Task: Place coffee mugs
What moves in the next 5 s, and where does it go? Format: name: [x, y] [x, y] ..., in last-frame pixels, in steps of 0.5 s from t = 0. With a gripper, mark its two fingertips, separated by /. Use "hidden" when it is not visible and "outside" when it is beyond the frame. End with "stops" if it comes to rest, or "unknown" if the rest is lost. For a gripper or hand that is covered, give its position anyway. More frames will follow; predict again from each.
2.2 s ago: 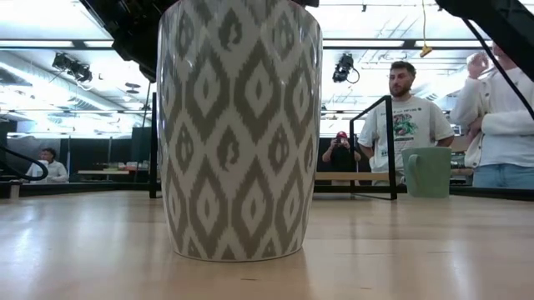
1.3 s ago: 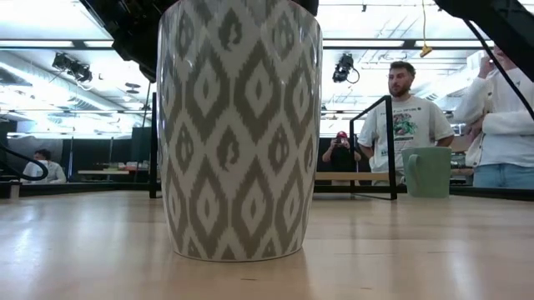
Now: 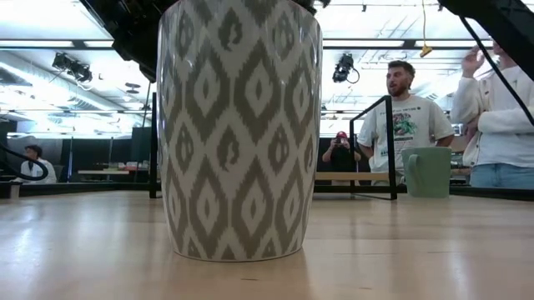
green mug: [426, 172] [426, 172] [426, 172] [426, 172] [426, 172] [432, 172] [443, 172] [450, 172] stops
robot's right gripper: [285, 61]/[279, 69] [333, 33]/[327, 42] [407, 56]/[401, 59] [435, 107]/[432, 107] [434, 142]/[431, 141] [436, 158]/[434, 157] [439, 161]/[439, 161] [439, 160]/[441, 160] [431, 160]/[434, 161] stops

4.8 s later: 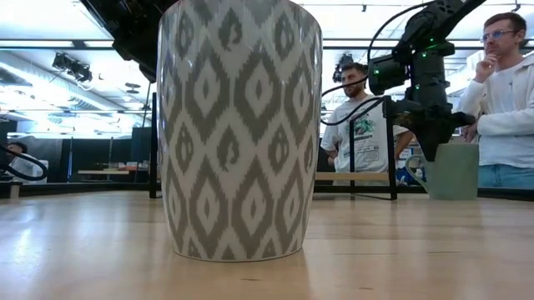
green mug: [448, 172] [446, 172] [446, 172] [446, 172] [446, 172] [446, 172] [446, 172] [451, 171] [465, 171] [466, 171] [459, 171]
robot's right gripper: [429, 161]/[433, 161] [428, 161]/[431, 161] [423, 160]/[434, 162] [427, 145]/[436, 147] [452, 128]/[450, 129] [462, 145]/[457, 145] [459, 151]/[453, 150] [457, 162]/[457, 162] [456, 162]/[457, 162] [430, 161]/[434, 162] [424, 161]/[432, 163]

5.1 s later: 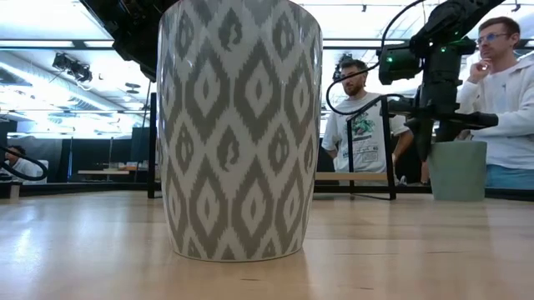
green mug: [457, 171] [457, 171] [457, 171] [457, 171] [457, 171] [457, 171] [462, 168] [469, 142] [413, 66] [342, 67] [315, 103]
robot's right gripper: [422, 161]/[432, 163] [420, 156]/[433, 159] [446, 127]/[453, 132] [466, 125]/[463, 129] [467, 136]/[463, 137] [470, 152]/[467, 152] [474, 163]/[473, 162] [482, 135]/[482, 135] [404, 43]/[404, 43] [326, 52]/[326, 53] [298, 115]/[298, 115]

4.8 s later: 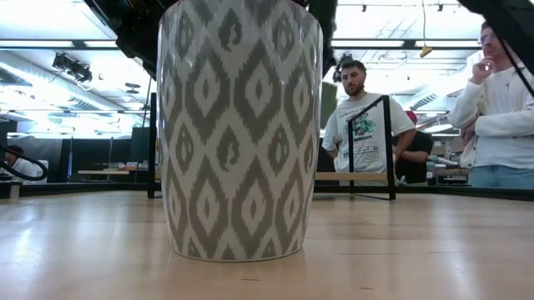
robot's left gripper: [203, 92]/[202, 87] [203, 93]/[201, 88] [203, 92]/[201, 88] [203, 92]/[201, 88] [203, 92]/[201, 88] [203, 92]/[201, 88] [203, 92]/[201, 88] [203, 92]/[201, 88] [205, 90]/[203, 85] [205, 39]/[201, 28] [160, 12]/outside
robot's right gripper: [308, 96]/[309, 96] [291, 127]/[291, 127] [286, 133]/[287, 133] [282, 132]/[283, 132] [280, 131]/[281, 132] [280, 131]/[281, 132] [278, 130]/[282, 131] [277, 130]/[283, 132] [283, 101]/[287, 103] [280, 39]/[283, 46] outside

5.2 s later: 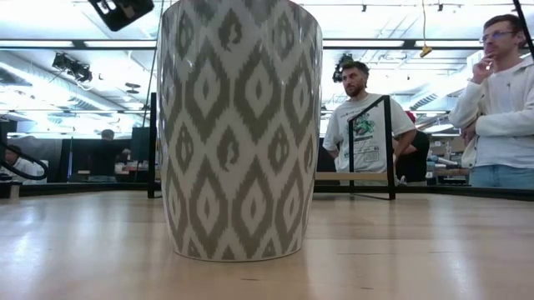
gray diamond-patterned mug: [239, 123] [239, 123] [239, 123] [239, 123] [239, 123] [239, 123] [240, 123] [245, 125] [266, 130] [286, 142] [298, 156]
robot's left gripper: [141, 4]/outside outside outside outside outside outside outside outside outside [143, 1]/outside [155, 3]/outside
robot's right gripper: outside outside [236, 11]/[225, 33] [255, 47]/[243, 69] [260, 64]/[251, 84] [259, 65]/[254, 84] [243, 83]/[239, 102] [240, 97]/[239, 104] [267, 107]/[268, 108] [306, 128]/[307, 128] [319, 146]/[321, 147]

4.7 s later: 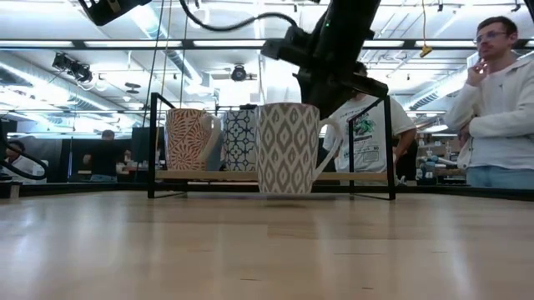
gray diamond-patterned mug: [293, 148] [302, 161] [298, 161] [295, 162] [295, 162] [295, 162] [295, 162] [295, 162] [292, 161] stops
robot's left gripper: [143, 0]/outside [166, 7]/outside [167, 7]/outside [167, 7]/outside [167, 8]/outside [167, 8]/outside [167, 7]/outside [171, 0]/outside stops
robot's right gripper: [307, 132]/[309, 132] [318, 147]/[321, 147] [304, 146]/[313, 149] [299, 147]/[315, 151] [298, 104]/[311, 111] [368, 24]/[370, 33] [386, 82]/[383, 86] [344, 109]/[342, 114] [327, 126]/[326, 129] [321, 120]/[320, 122] [322, 133]/[320, 136]

